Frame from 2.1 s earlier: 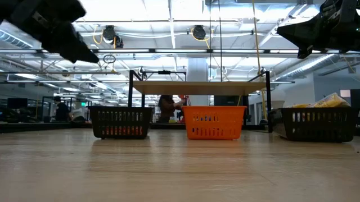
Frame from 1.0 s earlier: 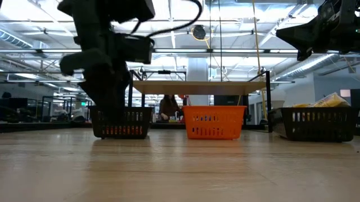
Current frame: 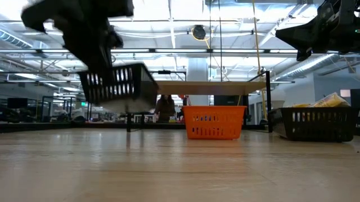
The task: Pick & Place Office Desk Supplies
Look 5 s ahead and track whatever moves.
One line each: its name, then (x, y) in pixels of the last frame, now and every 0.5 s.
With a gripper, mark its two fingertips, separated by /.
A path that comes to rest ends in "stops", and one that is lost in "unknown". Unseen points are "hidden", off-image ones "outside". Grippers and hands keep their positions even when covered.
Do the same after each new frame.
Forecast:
black slotted basket: (119, 88) (137, 74) (156, 60) (158, 63) (156, 69) stops
robot's left gripper: (112, 82)/(112, 82) outside (158, 43)/(158, 43) (158, 68)/(158, 68) (156, 69)/(156, 69) (155, 68)/(155, 69) (154, 63)/(153, 66) (132, 17)/(129, 14) outside (89, 31)/(89, 31) (89, 63)/(89, 63)

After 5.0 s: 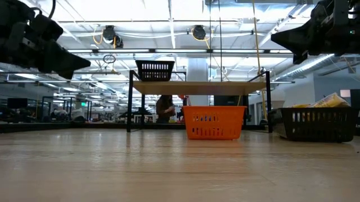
robot's left gripper: (89, 63)/(89, 63) (89, 74)/(89, 74) (89, 82)/(88, 82) (89, 82)/(88, 82) (89, 82)/(88, 82) (87, 91)/(87, 91) (86, 98)/(86, 98) stops

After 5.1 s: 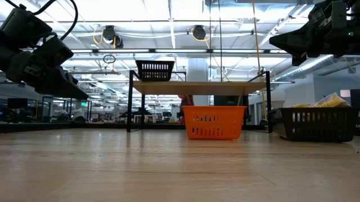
orange slotted basket: (214, 122) (214, 122) (214, 122) (214, 122) (214, 122) (214, 122) (214, 122) (214, 122) (217, 97) (209, 36) (202, 44)
robot's right gripper: (272, 44)/(272, 44) (271, 44)/(271, 44) (243, 24)/(243, 24) (206, 27)/(206, 27) (214, 65)/(210, 68) (214, 93)/(210, 91) (212, 102)/(211, 98) (217, 112)/(216, 111) (221, 80)/(221, 80) (215, 12)/(215, 12) (207, 36)/(207, 36)

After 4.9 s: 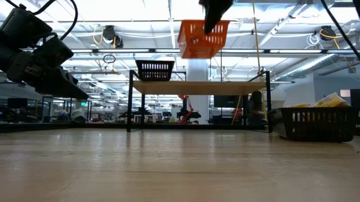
orange slotted basket: (202, 39) (200, 66) (199, 70) stops
robot's right gripper: (211, 32)/(211, 32) (206, 58)/(206, 58) (203, 61)/(203, 61) (207, 45)/(207, 46) outside outside (280, 12)/(280, 12) (275, 27)/(275, 27) (269, 44)/(269, 44) (268, 43)/(268, 43) (253, 7)/(253, 7)

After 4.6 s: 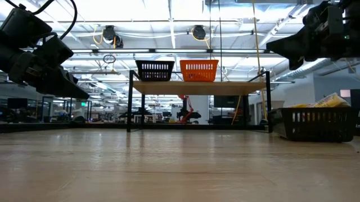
black basket with yellow packets: (313, 124) (313, 124) (313, 124) (313, 124) (311, 124) (309, 123) (308, 118) (309, 88) (295, 50) (249, 35) (237, 52)
robot's right gripper: (268, 39)/(268, 39) outside (276, 40)/(273, 43) (301, 83)/(293, 82) (315, 111)/(309, 106) (313, 111)/(312, 111) (313, 110)/(312, 110) (319, 62)/(318, 62) (292, 28)/(292, 28) (248, 24)/(248, 24) (238, 40)/(238, 40)

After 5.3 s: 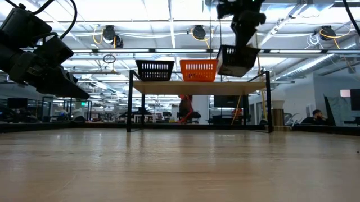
black basket with yellow packets: (237, 61) (238, 70) stops
robot's left gripper: (88, 97)/(87, 97) (88, 97)/(87, 97) (88, 97)/(87, 97) (88, 97)/(87, 97) (92, 96)/(92, 96) (100, 54)/(100, 54) (89, 51)/(89, 50) (88, 52)/(88, 52) (86, 60)/(86, 60) (86, 56)/(85, 56) (86, 56)/(85, 56)
robot's right gripper: (240, 49)/(240, 49) (241, 59)/(241, 59) (238, 59)/(238, 58) (239, 45)/(239, 45) outside (263, 17)/(263, 17) (269, 22)/(269, 22) (269, 36)/(269, 36) (281, 13)/(281, 13) (271, 46)/(271, 46) (269, 48)/(269, 48)

